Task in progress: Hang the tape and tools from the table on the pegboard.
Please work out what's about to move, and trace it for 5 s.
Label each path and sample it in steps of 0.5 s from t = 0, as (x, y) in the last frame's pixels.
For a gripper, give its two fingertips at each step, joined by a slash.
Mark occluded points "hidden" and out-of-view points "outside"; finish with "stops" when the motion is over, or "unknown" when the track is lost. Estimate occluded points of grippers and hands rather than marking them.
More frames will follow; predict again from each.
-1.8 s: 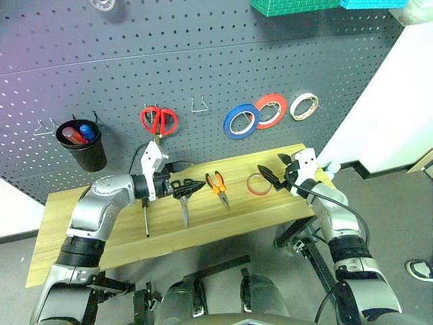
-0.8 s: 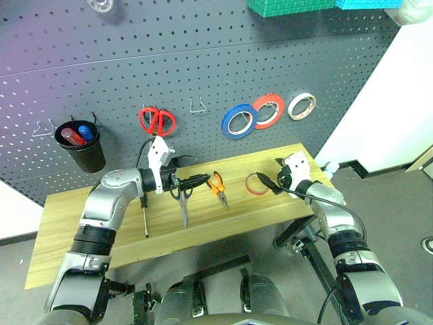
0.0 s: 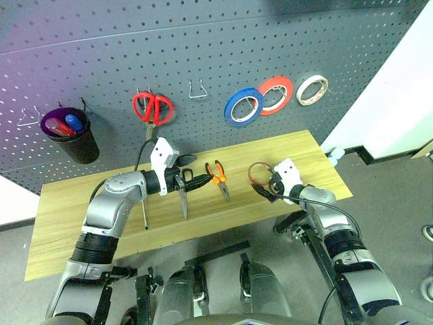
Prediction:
thin red tape roll: (260, 174) (262, 165) (268, 162) (267, 161) (268, 162) (272, 158) (283, 155) (304, 134) (318, 116) (316, 105) (304, 98)
orange and black pliers: (219, 177) (219, 169) (223, 165) (223, 164) (223, 164) (223, 164) (222, 164) (222, 165) (220, 167) (219, 169) (219, 171)
black-handled scissors: (183, 190) (183, 183) (185, 177) (184, 176) (184, 176) (184, 176) (183, 176) (184, 178) (183, 181) (182, 183) (182, 185)
left gripper: (198, 157)/(214, 176) (196, 158)/(213, 175) (194, 159)/(212, 177) (193, 153)/(212, 171) (193, 149)/(213, 167) (195, 146)/(215, 165) (198, 139)/(218, 160) (204, 136)/(222, 156) (199, 130)/(218, 152) (195, 129)/(214, 151) (191, 131)/(211, 152)
right gripper: (251, 184)/(268, 169) (250, 184)/(267, 169) (248, 183)/(263, 167) (256, 176)/(266, 166) (261, 172)/(266, 167) (262, 167)/(266, 164) (271, 162)/(275, 159) (289, 139)/(294, 136) (300, 123)/(305, 119) (298, 112)/(303, 109) (286, 106)/(292, 102)

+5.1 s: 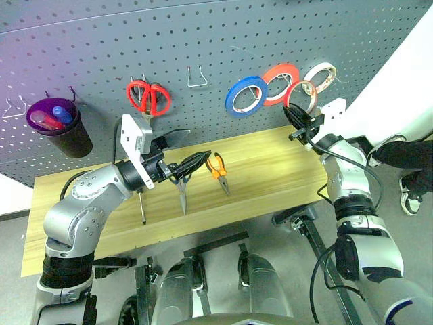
thin red tape roll: (300, 99) (290, 98) (288, 97) (289, 97) (292, 97) (295, 95) (301, 89) (307, 83) (309, 80) stops
orange and black pliers: (219, 171) (220, 171) (221, 171) (220, 171) (221, 171) (222, 170) (223, 166) (224, 163) (225, 161) (225, 161) (224, 157)
black-handled scissors: (182, 185) (183, 184) (184, 184) (184, 184) (185, 183) (185, 181) (185, 178) (185, 174) stops
left gripper: (191, 131)/(211, 152) (191, 130)/(213, 151) (191, 131)/(213, 152) (182, 137)/(203, 158) (164, 145)/(187, 164) (154, 151)/(179, 169) (155, 152)/(180, 169) stops
right gripper: (283, 106)/(289, 103) (274, 110)/(287, 101) (266, 126)/(284, 113) (250, 141)/(271, 129) (226, 150)/(246, 141) (215, 157)/(232, 149) (215, 159)/(231, 150) (216, 162)/(230, 152) (216, 161)/(229, 152) (217, 161)/(229, 154) (220, 161)/(228, 157)

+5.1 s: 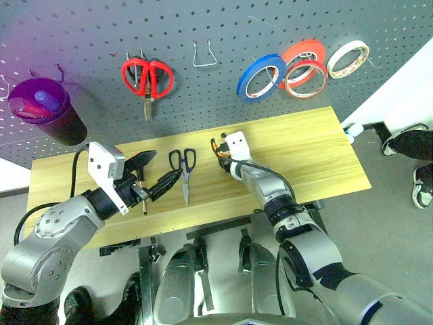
thin red tape roll: (306, 79) (307, 79) (308, 79) (307, 81) (304, 87) (296, 98) (289, 108) (287, 111) stops
orange and black pliers: (224, 156) (221, 148) (225, 147) (228, 136) (231, 121) (226, 101) (218, 75) (215, 59) (215, 53) (214, 51) (210, 55)
black-handled scissors: (184, 173) (184, 173) (184, 173) (184, 173) (184, 176) (185, 183) (186, 189) stops
left gripper: (157, 152)/(183, 169) (158, 148)/(184, 166) (156, 144)/(181, 160) (160, 133)/(185, 150) (161, 129)/(186, 147) (163, 124)/(189, 141) (164, 121)/(190, 139) (164, 121)/(190, 139) (164, 123)/(191, 141) (164, 125)/(191, 142) (164, 129)/(190, 146)
right gripper: (221, 161)/(228, 157) (212, 151)/(225, 146) (215, 151)/(230, 144) (218, 140)/(235, 133) (220, 126)/(239, 119) (215, 109)/(236, 101) (206, 82)/(228, 75) (202, 64)/(226, 58) (202, 56)/(226, 53) (202, 53)/(226, 50) (197, 57)/(220, 54)

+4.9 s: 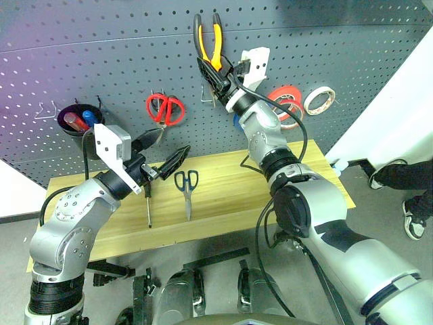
thin red tape roll: (287, 114) (289, 110) (294, 103) (297, 97) (302, 94) (307, 91) (309, 88) (310, 86) (311, 85) stops
orange and black pliers: (210, 56) (209, 54) (210, 44) (214, 29) (214, 18) (213, 7) (214, 1) (213, 3) (212, 7) (210, 16) (208, 26)
black-handled scissors: (187, 192) (187, 190) (187, 185) (187, 182) (187, 180) (188, 177) (188, 176) stops
left gripper: (164, 129)/(190, 146) (166, 132)/(192, 149) (166, 136)/(192, 153) (166, 138)/(193, 154) (163, 140)/(191, 156) (159, 142)/(187, 159) (156, 145)/(184, 162) (153, 150)/(182, 167) (150, 156)/(180, 173) (148, 158)/(178, 175) (145, 158)/(176, 175)
right gripper: (197, 58)/(221, 54) (196, 56)/(220, 54) (196, 48)/(222, 45) (199, 31)/(227, 29) (196, 18)/(227, 17) (193, 6)/(225, 6) (193, 0)/(226, 0) (192, 2)/(226, 0) (191, 4)/(224, 0) (190, 14)/(223, 6) (191, 28)/(222, 18)

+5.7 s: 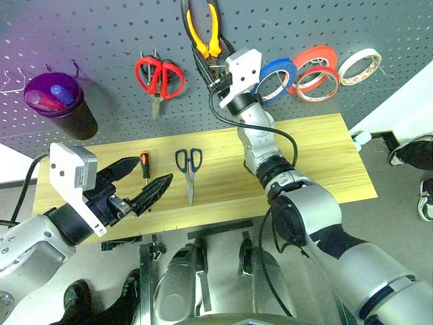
thin red tape roll: (318, 85) (317, 84) (317, 84) (318, 85) (317, 85) (318, 85) (318, 85) (318, 85) (315, 92) (305, 99) (291, 109)
orange and black pliers: (206, 40) (213, 43) (221, 47) (232, 50) (231, 51) (230, 53) (230, 53) (229, 53) (231, 60) (227, 69) (218, 85)
black-handled scissors: (189, 173) (189, 173) (189, 173) (191, 173) (189, 173) (190, 173) (190, 173) (190, 173) (191, 176) (190, 181) (188, 189)
left gripper: (141, 158)/(173, 174) (144, 156)/(176, 173) (147, 156)/(179, 173) (154, 152)/(185, 169) (154, 148)/(185, 164) (150, 143)/(181, 159) (146, 137)/(177, 153) (141, 131)/(173, 148) (154, 144)/(181, 158) (168, 148)/(191, 162) (163, 152)/(187, 164)
right gripper: (192, 45)/(221, 35) (191, 46)/(226, 32) (189, 47)/(232, 28) (207, 45)/(246, 24) (205, 47)/(246, 27) (212, 50)/(252, 27) (224, 67)/(261, 44) (235, 84)/(270, 60) (229, 142)/(247, 116) (246, 146)/(260, 120) (247, 146)/(260, 119)

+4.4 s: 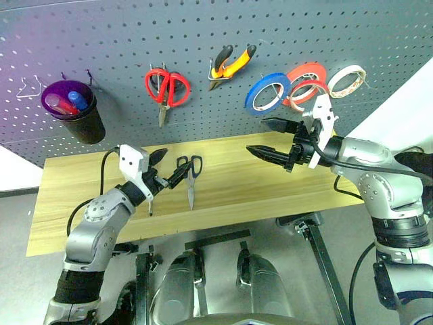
thin red tape roll: (309, 97) (290, 108) (292, 110) (292, 108) (294, 105) (296, 102) (298, 101) stops
orange and black pliers: (229, 66) (218, 85) (220, 85) (220, 83) (221, 79) (221, 76) stops
black-handled scissors: (190, 179) (187, 189) (188, 188) (188, 188) (189, 186) (189, 184) (188, 183) (187, 183) (187, 184) (189, 180) (193, 171)
left gripper: (168, 149)/(191, 162) (166, 146)/(190, 158) (150, 177)/(177, 185) (165, 184)/(192, 187) (175, 188)/(200, 191) (175, 188)/(199, 190) (179, 188)/(196, 189) (183, 189)/(189, 189) (184, 189)/(189, 189) (185, 186)/(190, 187) (187, 179)/(192, 181)
right gripper: (246, 147)/(260, 121) (245, 144)/(260, 117) (256, 154)/(263, 125) (258, 160)/(264, 128) (257, 157)/(264, 126) (258, 154)/(266, 123) (258, 150)/(267, 119) (259, 153)/(266, 121) (270, 172)/(273, 140) (287, 184)/(286, 151) (289, 178)/(289, 146)

